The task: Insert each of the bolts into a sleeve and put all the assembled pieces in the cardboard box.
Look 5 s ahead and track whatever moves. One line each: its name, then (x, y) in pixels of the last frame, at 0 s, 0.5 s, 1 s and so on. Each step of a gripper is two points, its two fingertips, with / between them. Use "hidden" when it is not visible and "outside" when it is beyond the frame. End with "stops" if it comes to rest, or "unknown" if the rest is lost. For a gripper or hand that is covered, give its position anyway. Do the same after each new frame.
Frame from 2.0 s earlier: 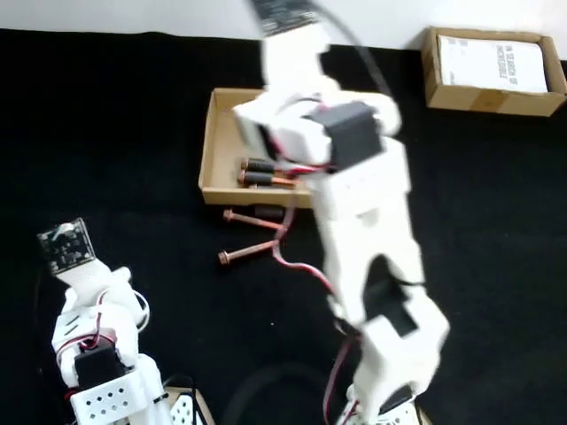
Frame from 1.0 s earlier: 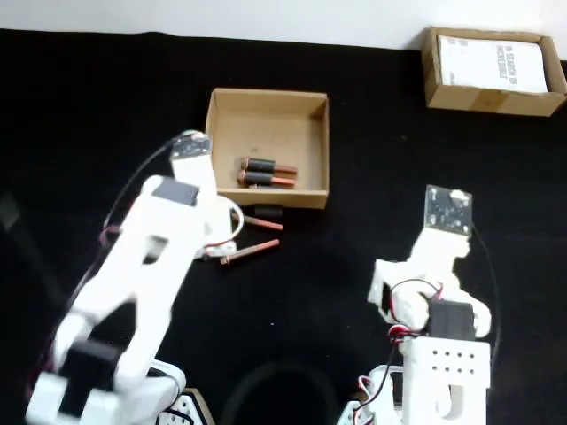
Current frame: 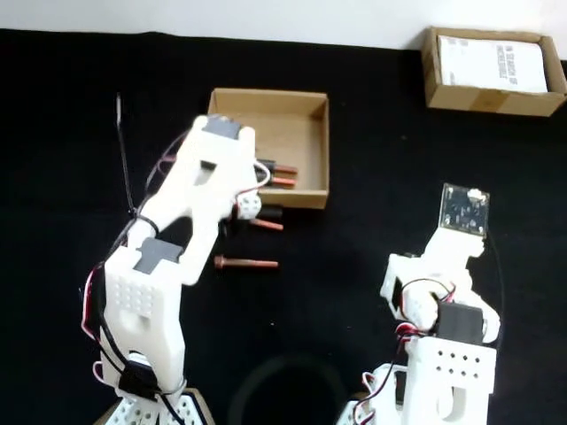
copper bolt: (246, 263) (246, 263) (246, 263) (246, 263) (247, 260) (247, 255) (247, 256) (248, 254) (241, 263) (220, 212) (216, 164)
left gripper: (223, 236)/(234, 232) (222, 247)/(231, 241) (221, 258)/(229, 250) (220, 265)/(231, 252) (220, 273)/(236, 255) (222, 275)/(237, 256) (222, 265)/(235, 245) (222, 258)/(233, 240) (225, 248)/(235, 242) (212, 195)/(224, 194) (206, 149)/(226, 152)
right gripper: (415, 290)/(431, 293) (412, 290)/(427, 293) (408, 290)/(424, 292) (404, 292)/(420, 294) (403, 285)/(419, 287) (398, 274)/(413, 275) (384, 274)/(400, 274) (384, 273)/(400, 272) (384, 273)/(400, 272) (350, 237)/(376, 236) (335, 223)/(361, 220)

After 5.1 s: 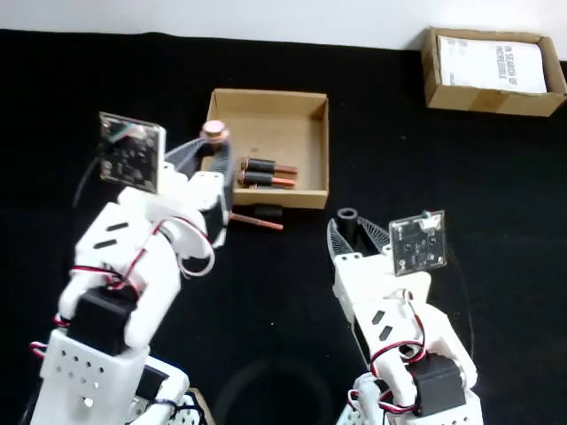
copper bolt: (216, 154) (283, 159) (310, 162) (337, 165) (350, 167) (352, 165) (348, 167) (344, 177) (345, 182) (340, 188) (339, 201)
black sleeve: (347, 224) (346, 218) (346, 218) (346, 218) (346, 218) (346, 218) (347, 218) (349, 218) (351, 211) (347, 205) (341, 206)
left gripper: (206, 140)/(227, 143) (274, 142)/(295, 147) (302, 145)/(322, 151) (330, 149)/(350, 155) (342, 149)/(362, 156) (345, 146)/(365, 152) (341, 148)/(360, 154) (335, 159)/(357, 163) (336, 162)/(357, 167) (331, 171)/(352, 174) (328, 188)/(353, 198)
right gripper: (332, 221)/(359, 218) (330, 215)/(357, 211) (330, 215)/(357, 211) (330, 215)/(357, 211) (330, 215)/(357, 211) (330, 216)/(357, 211) (331, 216)/(357, 212) (335, 217)/(361, 213) (336, 210)/(362, 205) (333, 203)/(358, 198) (327, 204)/(352, 198)

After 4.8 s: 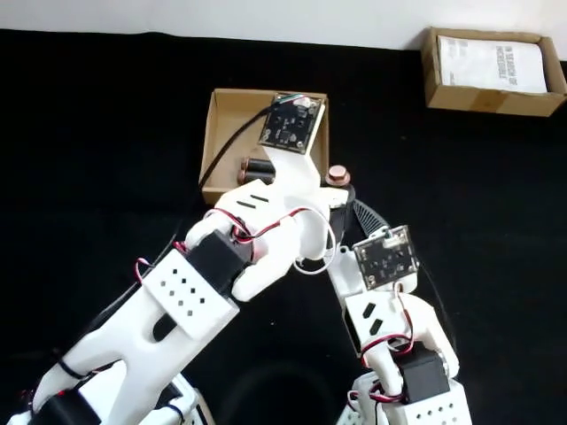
copper bolt: (339, 197) (339, 208) (350, 212) (347, 180) (329, 125) (308, 114) (286, 134) (269, 150) (273, 154) (274, 155) (273, 140)
black sleeve: (342, 206) (339, 205) (351, 205) (347, 172) (328, 118) hidden hidden hidden (268, 154) (268, 153) (267, 138)
left gripper: (331, 183)/(351, 188) (322, 195)/(357, 213) (306, 230)/(329, 242) (247, 243)/(259, 247) (164, 231)/(175, 234) (134, 227)/(144, 231) (138, 230)/(149, 233) (142, 232)/(152, 236) stops
right gripper: (328, 205)/(353, 200) (326, 202)/(351, 194) (336, 199)/(363, 194) (333, 167)/(359, 163) (314, 115)/(339, 109) (295, 110)/(316, 101) (276, 136)/(291, 124) (261, 162)/(271, 145) (263, 183)/(277, 161) (264, 208)/(277, 178) (267, 216)/(276, 189)

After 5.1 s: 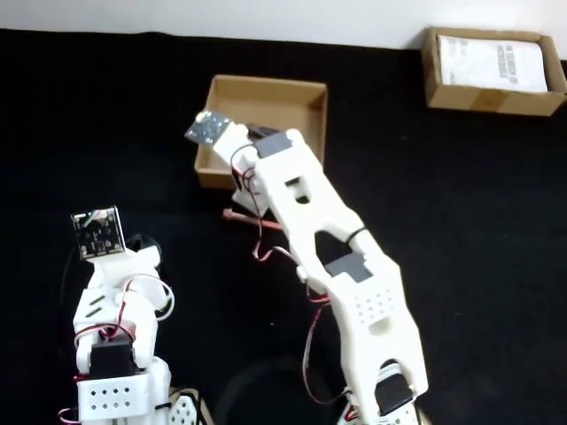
copper bolt: (252, 220) (252, 231) (252, 231) (252, 231) (252, 231) (252, 231) (252, 234) (252, 240) (253, 246) stops
left gripper: (141, 235)/(152, 237) (141, 235)/(152, 237) (141, 234)/(151, 237) (143, 235)/(154, 238) (158, 243)/(175, 248) (189, 239)/(209, 234) (215, 230)/(233, 222) (221, 226)/(236, 218) (227, 223)/(240, 214) (233, 225)/(245, 219) (238, 246)/(253, 243)
right gripper: (268, 217)/(276, 191) (268, 220)/(276, 203) (274, 207)/(283, 193) (296, 156)/(308, 144) (341, 162)/(357, 154) (353, 235)/(369, 229) (364, 262)/(379, 258) (366, 263)/(382, 259) stops

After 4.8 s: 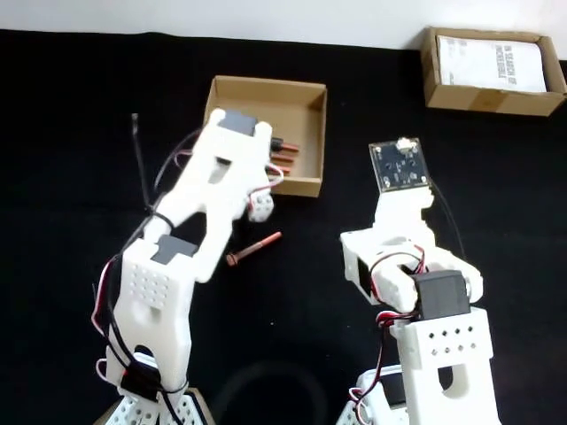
copper bolt: (253, 249) (253, 249) (250, 237) (246, 225) (246, 210) (246, 207) (246, 207) (246, 208) (236, 222) (222, 209) (213, 197)
left gripper: (237, 237)/(249, 236) (241, 259)/(258, 253) (238, 250)/(253, 244) (235, 241)/(249, 236) (226, 225)/(242, 218) (229, 219)/(263, 203) (229, 220)/(261, 199) (220, 217)/(240, 196) (219, 210)/(231, 201) (212, 191)/(225, 188) (207, 178)/(223, 178)
right gripper: (370, 262)/(386, 259) (369, 266)/(385, 262) (369, 263)/(385, 260) (369, 261)/(385, 257) (367, 263)/(383, 260) (365, 262)/(381, 259) (364, 262)/(380, 259) (364, 262)/(380, 259) (364, 262)/(380, 259) (348, 243)/(369, 240) (334, 235)/(360, 232)

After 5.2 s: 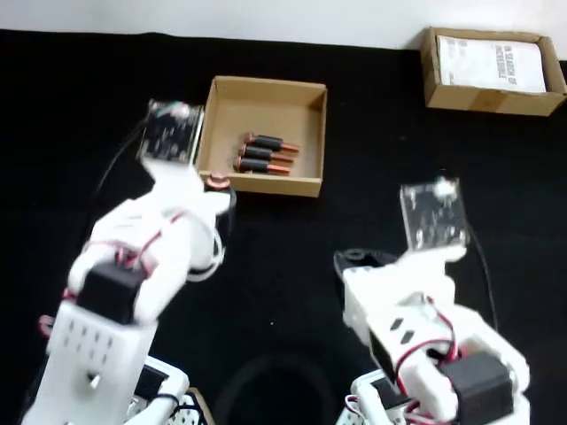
copper bolt: (217, 205) (229, 170) (306, 145) (319, 164) (332, 183) (335, 201) (332, 219) (341, 236) (340, 210) (316, 147) hidden
black sleeve: (354, 264) (344, 251) (334, 230) (334, 230) (334, 230) (334, 230) (334, 230) (341, 229) (339, 203) (313, 143) hidden
left gripper: (210, 187)/(230, 189) (207, 149)/(233, 153) (289, 121)/(314, 125) (306, 143)/(330, 147) (324, 164)/(346, 169) (327, 185)/(349, 190) (323, 206)/(343, 211) (283, 225)/(346, 251) (213, 236)/(220, 239) (160, 240)/(167, 241) (163, 266)/(172, 267)
right gripper: (338, 256)/(365, 252) (328, 243)/(355, 238) (319, 221)/(343, 217) (319, 222)/(343, 217) (319, 222)/(344, 218) (320, 223)/(345, 219) (321, 224)/(346, 220) (325, 220)/(353, 217) (322, 194)/(350, 190) (299, 144)/(322, 134) (270, 152)/(279, 135)

